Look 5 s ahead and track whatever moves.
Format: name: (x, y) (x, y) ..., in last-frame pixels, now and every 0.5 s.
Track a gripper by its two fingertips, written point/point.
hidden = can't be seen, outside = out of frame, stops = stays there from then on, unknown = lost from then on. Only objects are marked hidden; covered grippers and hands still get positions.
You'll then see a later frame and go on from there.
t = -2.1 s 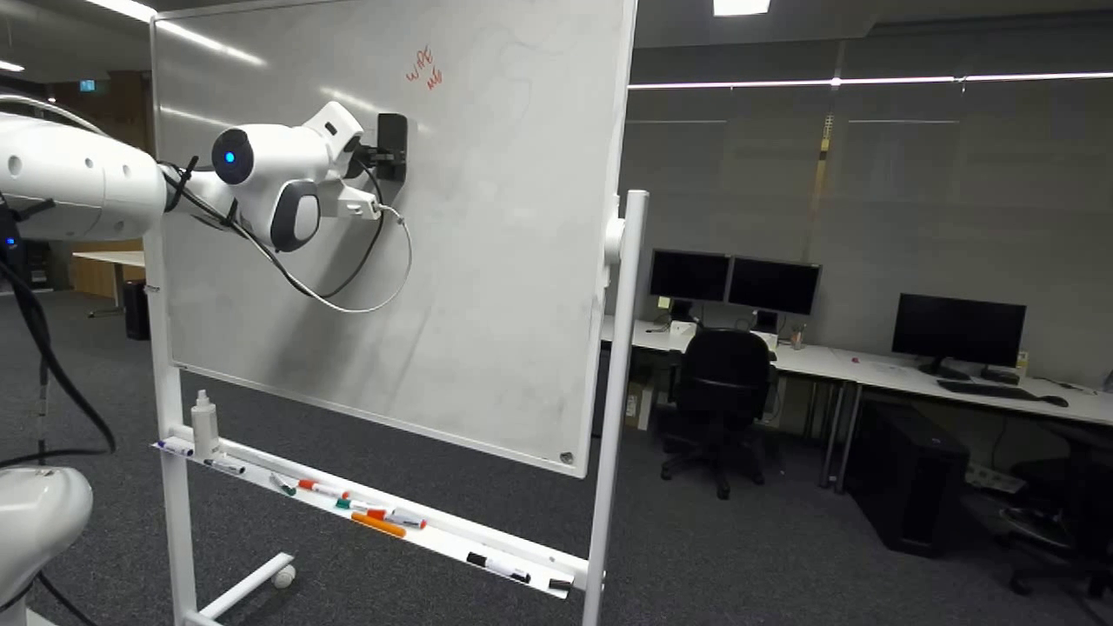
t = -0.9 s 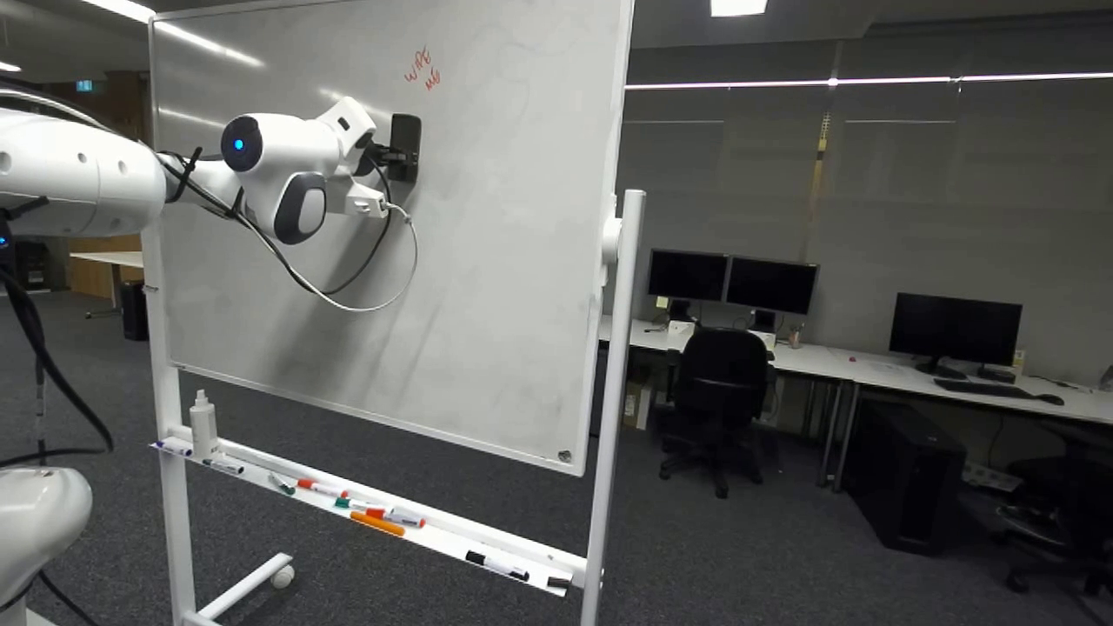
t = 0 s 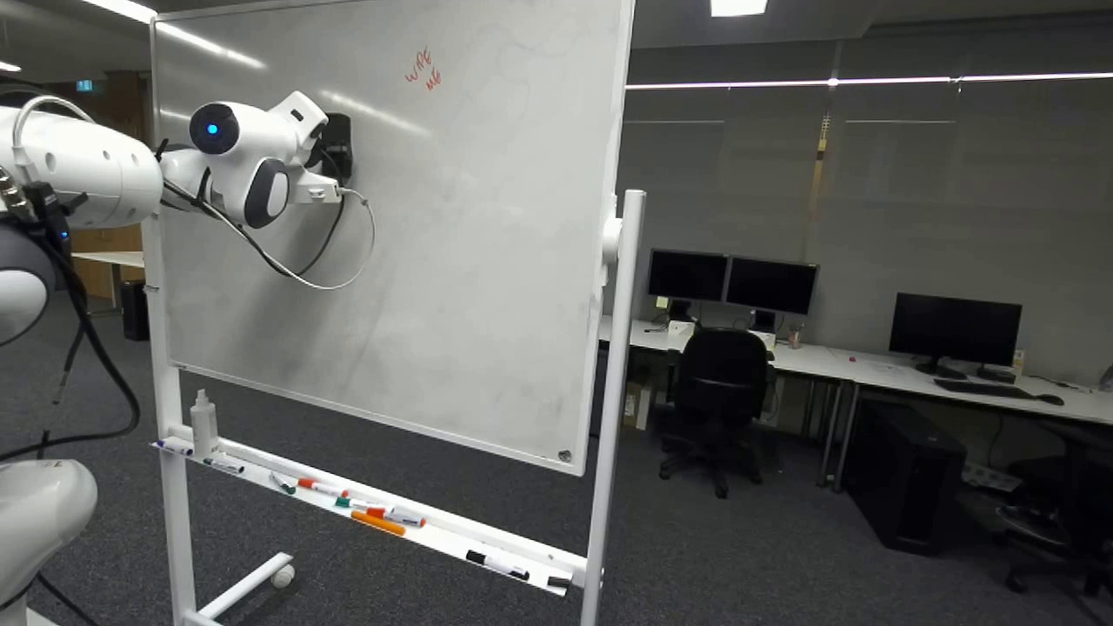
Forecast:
black whiteboard eraser: (336, 146) (326, 148) (336, 132) (350, 113) (365, 93) (361, 79) (361, 80) (362, 80) (362, 80) (374, 77) (389, 74)
gripper: (348, 155)/(325, 155) (338, 155)/(315, 157) (350, 136)/(327, 138) (388, 104)/(365, 107) (383, 103)/(360, 103) (373, 86)/(350, 86) (375, 91)/(351, 90) (374, 91)/(351, 90) (374, 91)/(351, 90) (376, 92)/(353, 92) (398, 92)/(376, 91)

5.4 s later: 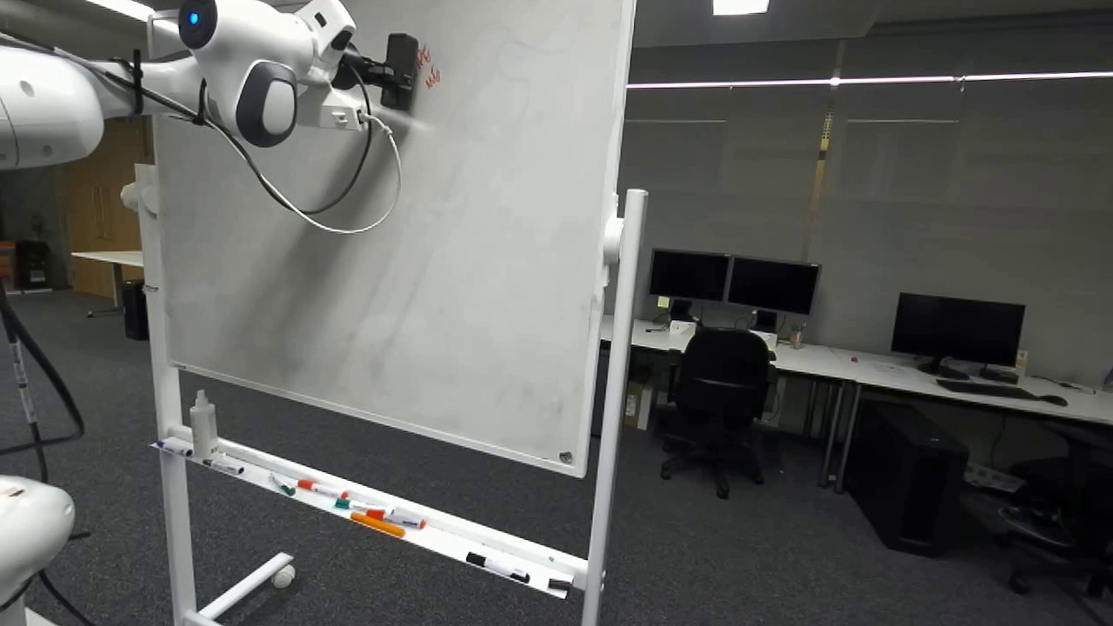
black whiteboard eraser: (400, 71) (407, 67) (413, 63) (422, 61) (435, 60) (433, 57) (421, 55) (408, 54) (395, 52) (419, 54) (453, 60)
gripper: (412, 82)/(390, 82) (412, 76)/(390, 74) (419, 73)/(396, 71) (439, 73)/(416, 70) (453, 73)/(430, 69) (450, 72)/(427, 69) (422, 65)/(400, 63) (405, 64)/(382, 62) (407, 64)/(384, 62) (424, 64)/(402, 61) (471, 74)/(449, 70)

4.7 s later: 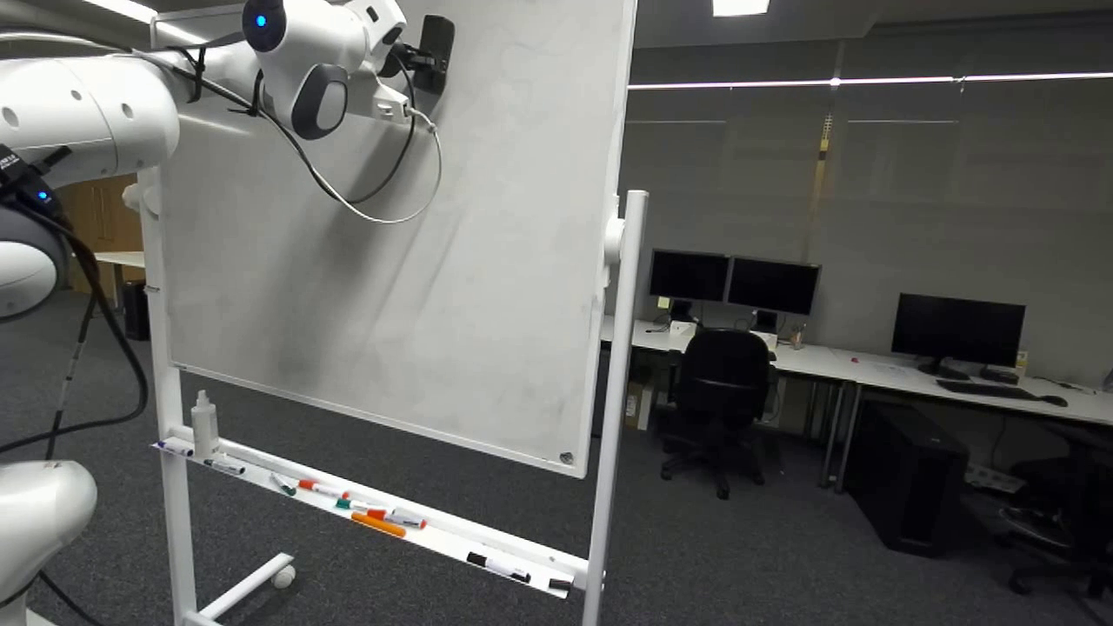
black whiteboard eraser: (433, 56) (468, 62) (469, 60) (455, 55) (421, 49) (377, 55) (342, 84) (307, 114) (277, 136) (270, 167) (271, 214)
gripper: (447, 67)/(424, 64) (482, 76)/(460, 72) (483, 77)/(461, 72) (466, 70)/(444, 66) (433, 61)/(410, 59) (391, 66)/(368, 65) (353, 92)/(330, 92) (322, 123)/(299, 125) (289, 142)/(266, 144) (280, 175)/(261, 175) (270, 222)/(260, 218)

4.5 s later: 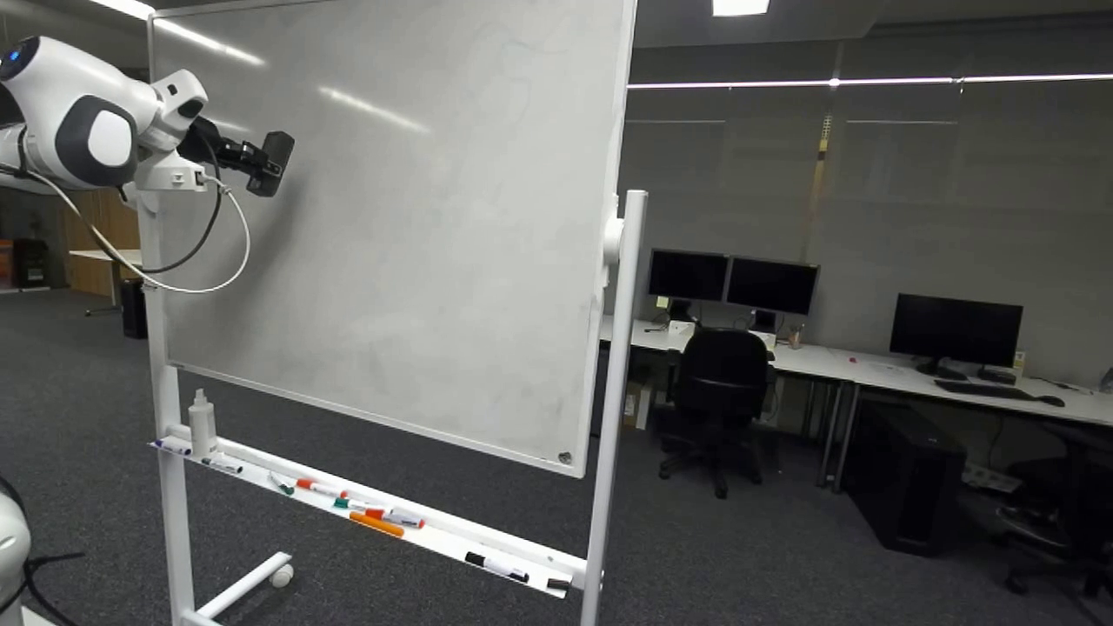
black whiteboard eraser: (270, 163) (271, 211) (280, 258) (303, 304) (322, 340) (328, 349) (311, 359) (292, 370) (286, 392) (284, 417) (292, 444)
gripper: (280, 173)/(260, 173) (271, 219)/(260, 214) (276, 265)/(276, 256) (295, 314)/(306, 299) (315, 356)/(334, 338) (316, 359)/(335, 340) (316, 359)/(335, 341) (283, 376)/(301, 361) (271, 396)/(287, 381) (273, 428)/(285, 411) (280, 455)/(295, 436)

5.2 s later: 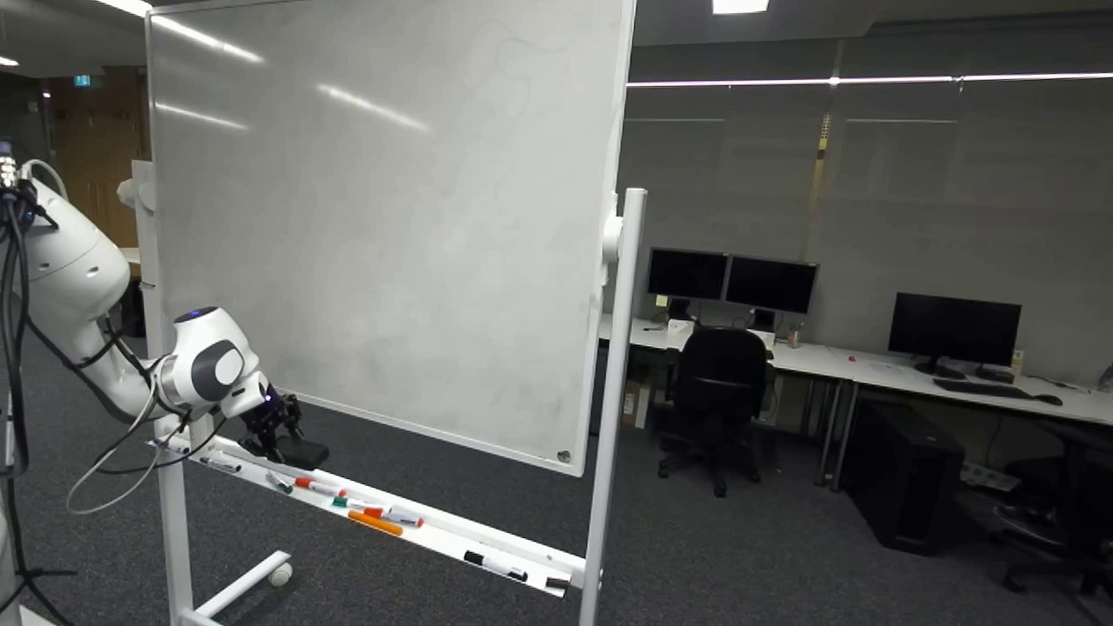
black whiteboard eraser: (297, 452) (299, 457) (307, 462) (324, 466) (322, 465) (325, 468) (325, 473) (324, 477) (323, 481) (322, 486) (320, 492)
gripper: (285, 462)/(300, 443) (285, 465)/(301, 447) (291, 469)/(307, 451) (311, 475)/(327, 457) (312, 474)/(326, 456) (315, 480)/(329, 463) (313, 483)/(328, 466) (306, 491)/(320, 473) (308, 494)/(323, 477) (311, 494)/(326, 477) (303, 502)/(318, 485)

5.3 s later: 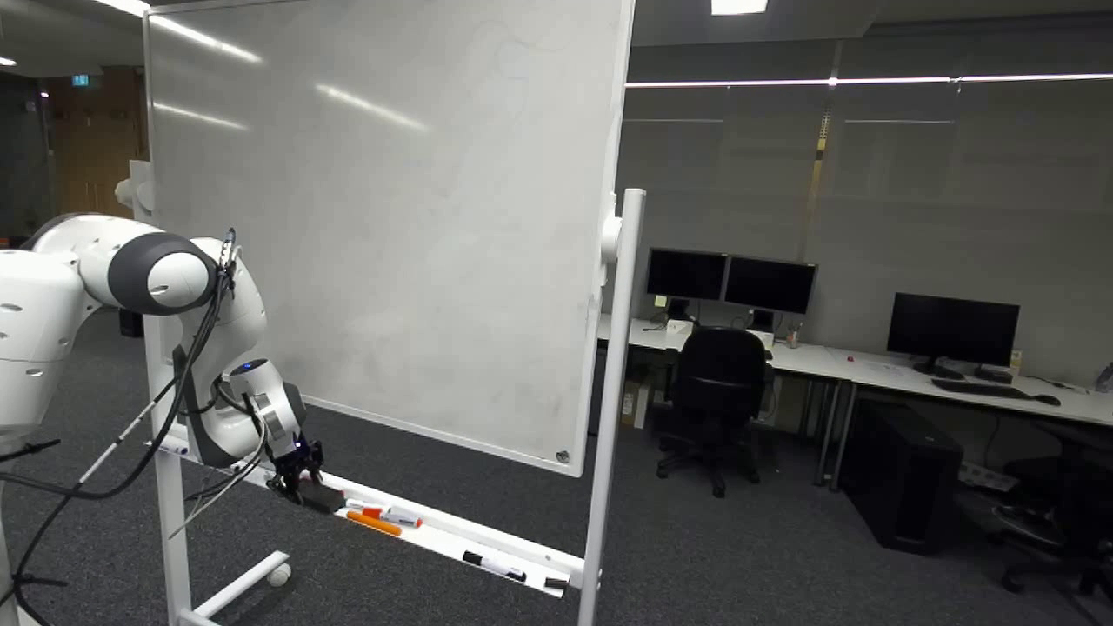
gripper: (304, 504)/(319, 487) (308, 502)/(323, 485) (303, 506)/(326, 480) (299, 505)/(325, 476) (299, 494)/(324, 465) (278, 494)/(303, 463) (256, 499)/(279, 467) (241, 490)/(267, 457) (240, 448)/(270, 415) (214, 415)/(253, 383) (206, 388)/(251, 356)

